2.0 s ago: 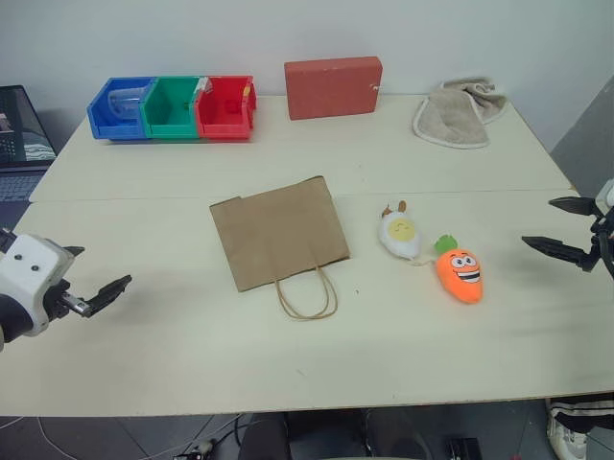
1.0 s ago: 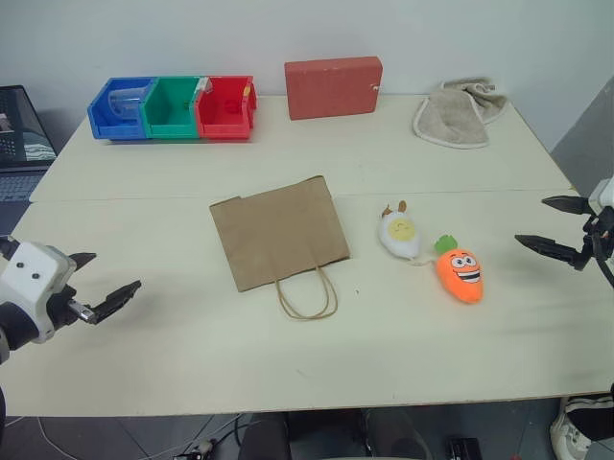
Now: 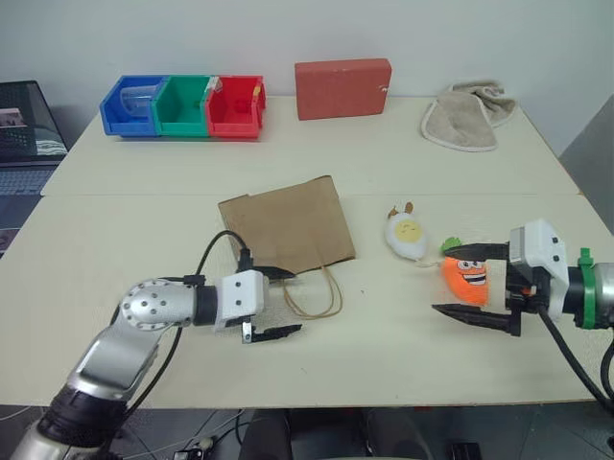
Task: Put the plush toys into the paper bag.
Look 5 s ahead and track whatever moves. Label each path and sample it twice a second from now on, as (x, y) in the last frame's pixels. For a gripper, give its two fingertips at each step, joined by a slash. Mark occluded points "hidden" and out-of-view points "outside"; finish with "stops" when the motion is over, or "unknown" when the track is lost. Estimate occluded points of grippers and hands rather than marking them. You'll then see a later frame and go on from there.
brown paper bag: (283, 233) (283, 233) (291, 229) (299, 218) (301, 219) (299, 219) (294, 213) (289, 207) (298, 209) stops
left gripper: (296, 275)/(302, 326) (309, 292)/(309, 304) (309, 267)/(314, 273) (318, 221)/(319, 226) (321, 223)/(321, 228) (320, 214)/(320, 219) (306, 164)/(306, 168) (308, 134)/(308, 139) (320, 177)/(320, 182) (323, 189)/(323, 194) (322, 190)/(322, 195)
right gripper: (442, 252)/(431, 306) (426, 267)/(417, 321) (397, 271)/(386, 316) (332, 260)/(330, 264) (316, 250)/(314, 255) (311, 244)/(309, 249) (317, 242)/(314, 246) (317, 239)/(312, 246) (331, 223)/(320, 243) (372, 222)/(362, 247) (399, 225)/(391, 238)

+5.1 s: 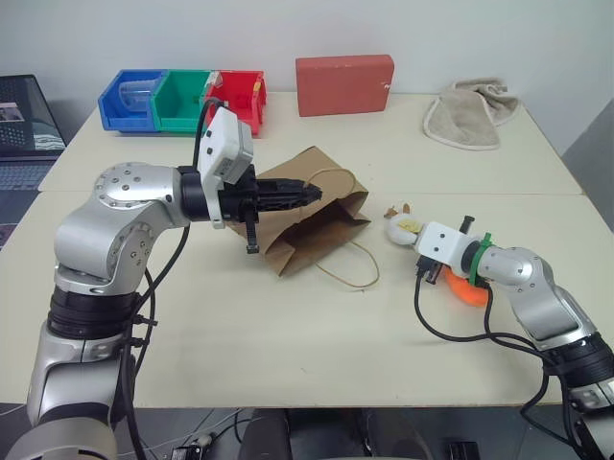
fried egg plush toy: (405, 229) hidden hidden (300, 232) stops
orange carrot plush toy: (463, 273) (463, 273) (463, 273) (464, 273) (467, 274) (472, 269) (431, 257) (363, 241) (345, 230) (327, 219) (320, 223)
left gripper: (321, 191)/(321, 195) (323, 192)/(323, 197) (326, 195)/(326, 199) (329, 197)/(329, 202) (330, 200)/(330, 205) (331, 202)/(331, 206) (329, 198)/(329, 202) (329, 191)/(329, 196) (330, 192)/(330, 197) stops
right gripper: (404, 226)/(397, 237) (365, 228)/(357, 238) (312, 223)/(302, 234) (333, 227)/(317, 256) (425, 252)/(417, 294) (474, 261)/(469, 295) (437, 254)/(434, 269) (371, 236)/(368, 254) (352, 224)/(343, 246) (332, 211)/(318, 238) (369, 221)/(355, 271)

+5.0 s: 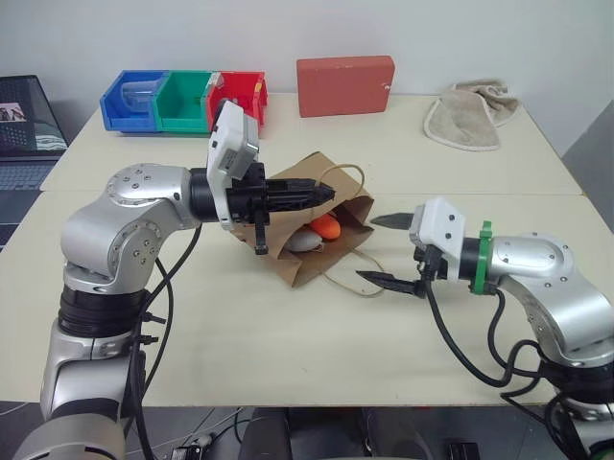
brown paper bag: (304, 218) (304, 218) (316, 211) (331, 203) (332, 198) (332, 198) (332, 198) (335, 198) (338, 200) (348, 214) (366, 236)
fried egg plush toy: (300, 236) (300, 236) (308, 224) (318, 209) hidden hidden hidden hidden hidden hidden hidden
orange carrot plush toy: (320, 223) (320, 223) (329, 213) (339, 201) hidden hidden hidden hidden hidden hidden hidden
left gripper: (334, 191)/(334, 195) (332, 190)/(332, 195) (326, 159)/(327, 164) (321, 124)/(322, 129) (281, 121)/(298, 143) (244, 154)/(265, 181) (269, 179)/(291, 206) (286, 186)/(304, 203) (303, 195)/(310, 200) (310, 202)/(313, 206) (325, 218)/(328, 222)
right gripper: (369, 221)/(355, 271) (379, 252)/(365, 275) (384, 227)/(377, 238) (394, 189)/(391, 194) (413, 157)/(398, 175) (423, 175)/(409, 215) (399, 196)/(385, 244) (401, 194)/(387, 244) (411, 194)/(394, 245) (447, 188)/(421, 240) (474, 199)/(447, 254)

